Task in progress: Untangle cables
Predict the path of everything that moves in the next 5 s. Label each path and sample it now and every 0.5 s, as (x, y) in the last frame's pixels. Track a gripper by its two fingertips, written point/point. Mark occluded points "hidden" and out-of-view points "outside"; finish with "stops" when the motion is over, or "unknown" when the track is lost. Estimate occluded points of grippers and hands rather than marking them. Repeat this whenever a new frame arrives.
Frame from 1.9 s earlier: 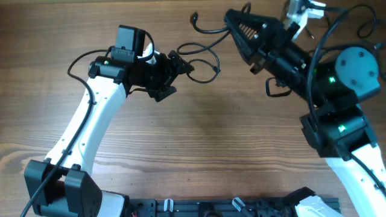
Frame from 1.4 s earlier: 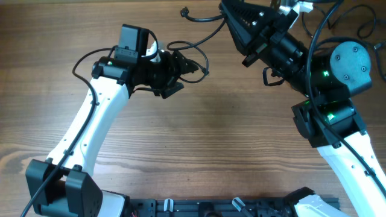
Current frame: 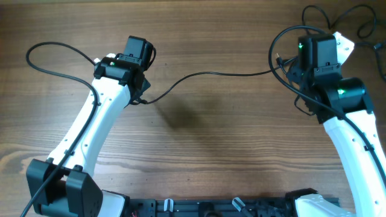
black cable: (218, 77) (253, 79) (289, 81) (319, 85) (331, 93) (343, 101) (352, 108) (349, 111) (354, 114) (361, 118) (361, 116)
robot's left gripper: (126, 93)/(126, 93) (120, 92)/(121, 92) (147, 110)/(163, 98) (158, 118)/(185, 102) (158, 113)/(185, 97) stops
robot's right gripper: (311, 67)/(312, 68) (311, 68)/(311, 68) (371, 83)/(372, 83) outside outside (376, 80)/outside (381, 98)/outside (375, 114)/(375, 116) outside outside outside

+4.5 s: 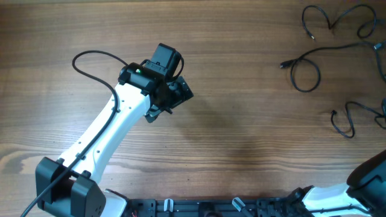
robot's right gripper: outside outside outside (338, 113)/(350, 139) (358, 113)/(357, 117) (365, 104)/(362, 134) (370, 82)/(376, 113) (276, 127)/(300, 140) (261, 148)/(288, 153) (268, 147)/(297, 153) (271, 128)/(301, 132)

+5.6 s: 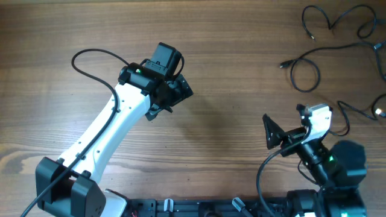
robot's left gripper: (158, 109)/(185, 94) (158, 109)/(185, 93) (158, 109)/(185, 94) (158, 109)/(185, 94) (158, 109)/(185, 93) (158, 109)/(185, 94) (158, 109)/(185, 94) (154, 110)/(181, 95) (145, 124)/(172, 112) (134, 123)/(158, 119) (130, 121)/(156, 125)
robot's right gripper: (264, 116)/(296, 106) (259, 120)/(289, 109) (262, 116)/(294, 105) (265, 116)/(297, 108) (271, 113)/(305, 108) stops

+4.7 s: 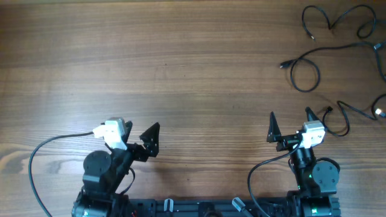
robot's left gripper: (132, 123)/(157, 124) (126, 113)/(154, 121) (120, 106)/(151, 117) (112, 115)/(143, 117) stops

